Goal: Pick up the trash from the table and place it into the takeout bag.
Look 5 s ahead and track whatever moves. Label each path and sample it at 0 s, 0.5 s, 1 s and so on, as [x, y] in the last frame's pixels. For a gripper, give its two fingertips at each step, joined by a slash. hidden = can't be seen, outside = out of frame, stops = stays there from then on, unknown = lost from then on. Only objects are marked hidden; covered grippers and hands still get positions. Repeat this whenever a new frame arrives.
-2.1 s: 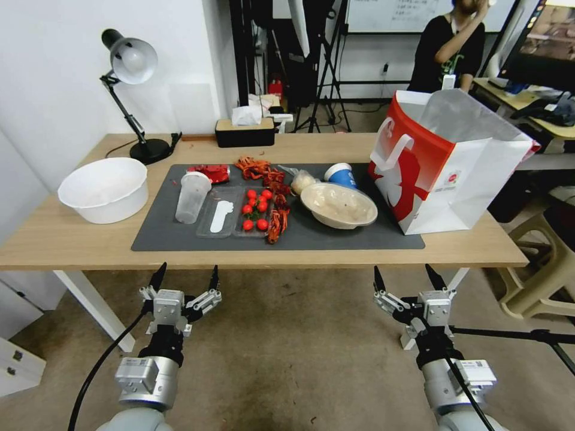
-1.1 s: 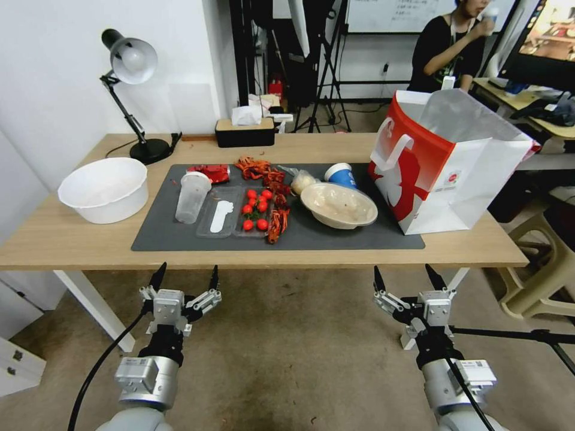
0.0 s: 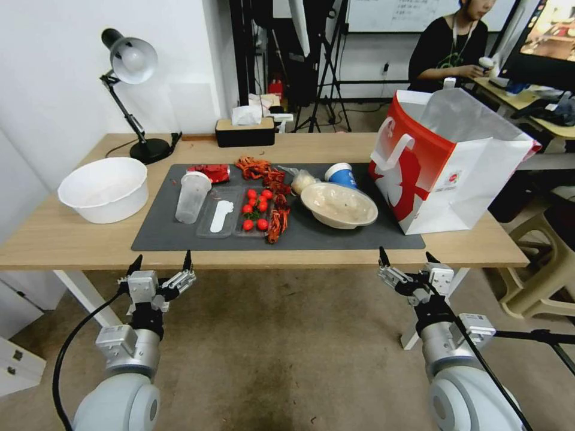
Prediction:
beige oval paper bowl: [339, 206] [339, 206] [339, 206] [339, 206] [339, 206] [339, 206] [344, 187] [382, 126] [458, 76] [491, 94] hidden
robot's left gripper: [143, 255]/[189, 251] [144, 254]/[190, 251] [146, 253]/[193, 251] [143, 253]/[191, 250] [145, 255]/[192, 251] [146, 256]/[193, 253] [146, 255]/[193, 252] [148, 255]/[194, 252] [152, 256]/[198, 253] stops
robot's right gripper: [426, 250]/[381, 245] [411, 240]/[367, 239] [397, 233]/[360, 224] [367, 234]/[341, 216] [365, 224]/[350, 210] [368, 218]/[366, 215] [372, 197]/[372, 197] [395, 159]/[394, 159] [527, 49]/[527, 49] [536, 86]/[536, 86] [541, 90]/[516, 84]

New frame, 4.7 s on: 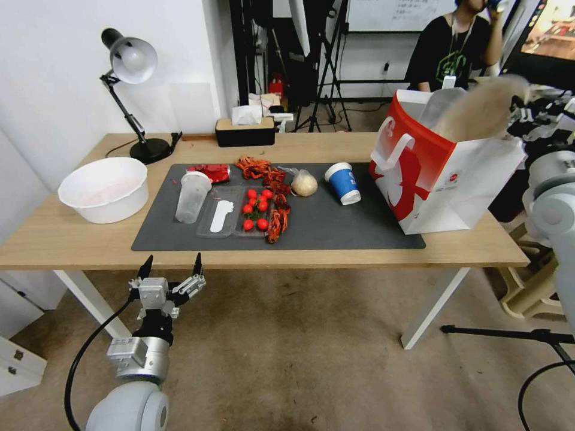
blue paper cup: [342, 182] [342, 182] [342, 182] [342, 182] [342, 182] [342, 182] [342, 182] [342, 182] [342, 182] [341, 179] [349, 145]
robot's right gripper: [532, 95]/[524, 93] [548, 65]/[513, 54] [452, 122]/[408, 126] [429, 206]/[381, 211] [403, 265]/[359, 265] [403, 234]/[361, 233] [382, 198]/[347, 196] [369, 187]/[337, 182] [358, 191]/[334, 188] [349, 191]/[339, 190] [347, 164]/[346, 164]

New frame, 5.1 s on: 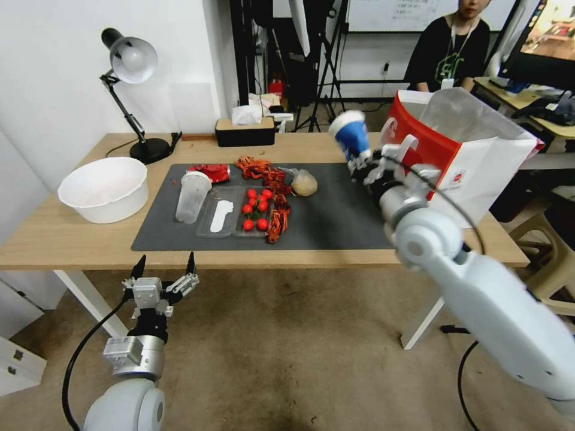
blue paper cup: [351, 136] [443, 58] [472, 85] hidden hidden hidden hidden hidden hidden hidden hidden
robot's right gripper: [353, 150]/[352, 150] [450, 72]/[449, 72] [484, 99]/[482, 98] [490, 111]/[464, 102] [509, 62]/[467, 44] [430, 93]/[385, 108] [405, 197]/[357, 212] [409, 260]/[363, 260] [399, 256]/[355, 258] [381, 212]/[343, 211] [342, 177]/[310, 176]

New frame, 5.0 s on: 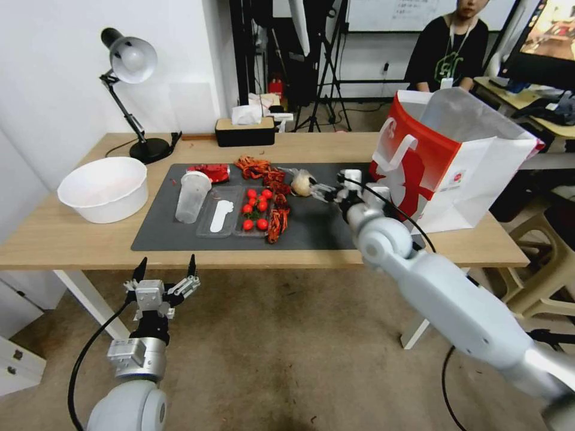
plastic-wrapped bun: [303, 183] [303, 183] [303, 183] [303, 182] [307, 164] [327, 121] [440, 61] [457, 104] hidden hidden hidden
robot's right gripper: [342, 177]/[310, 176] [323, 177]/[293, 179] [315, 182]/[293, 183] [307, 183]/[301, 183] [310, 175]/[308, 175] [330, 125]/[328, 125] [432, 65]/[429, 64] [469, 93]/[460, 91] [486, 110]/[452, 103] [500, 64]/[454, 50] [407, 110]/[367, 118]

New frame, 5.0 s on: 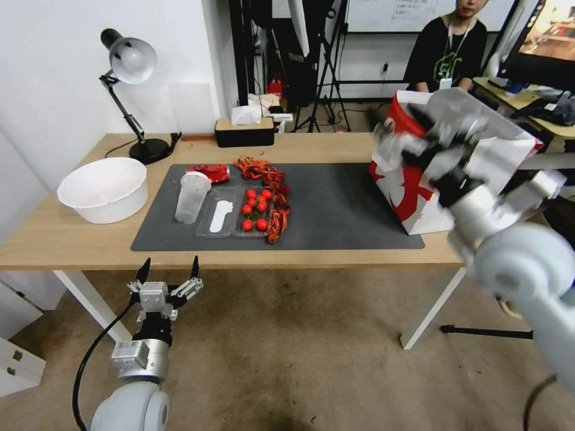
clear plastic cup: [192, 197] [192, 197] [192, 197] [192, 197] [192, 197] [192, 197] [192, 197] [192, 197] [190, 197] [216, 165] [288, 119]
robot's left gripper: [151, 259]/[196, 257] [152, 260]/[196, 258] [152, 261]/[197, 259] [152, 261]/[196, 259] [159, 226]/[201, 228] [176, 208]/[213, 209] [175, 206]/[210, 209] [174, 203]/[204, 206] [178, 205]/[197, 207] [187, 187]/[207, 190] [225, 152]/[245, 156]
robot's right gripper: [407, 110]/[367, 118] [410, 198]/[363, 209] [411, 258]/[366, 261] [409, 262]/[365, 264] [408, 253]/[364, 256] [411, 250]/[366, 252] stops

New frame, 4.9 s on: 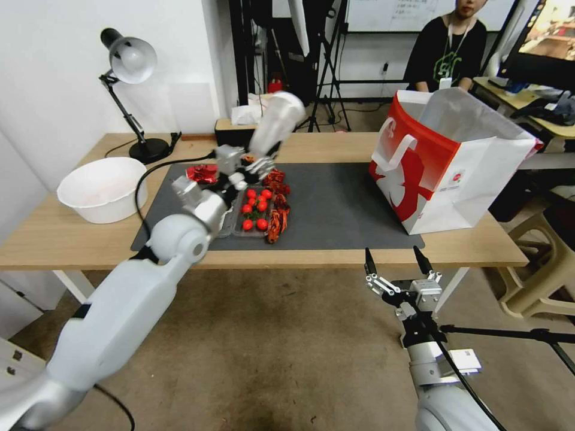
clear plastic cup: [276, 124] [339, 101] [413, 86] [452, 84] hidden hidden hidden hidden hidden hidden hidden
robot's left gripper: [212, 161]/[231, 165] [304, 118]/[323, 126] [390, 98]/[413, 106] [429, 94]/[453, 101] [458, 104]/[483, 112] [444, 105]/[482, 118] [401, 67]/[446, 73] [313, 80]/[350, 84] [255, 121]/[289, 128] [201, 164]/[238, 172] [160, 207]/[203, 213]
robot's right gripper: [412, 247]/[366, 250] [418, 245]/[371, 247] [417, 245]/[370, 248] [416, 244]/[370, 247] [416, 246]/[369, 248] [415, 246]/[369, 249] [416, 245]/[369, 248] [412, 245]/[365, 248] [410, 246]/[364, 249] [405, 248]/[359, 251] [398, 249]/[353, 253]

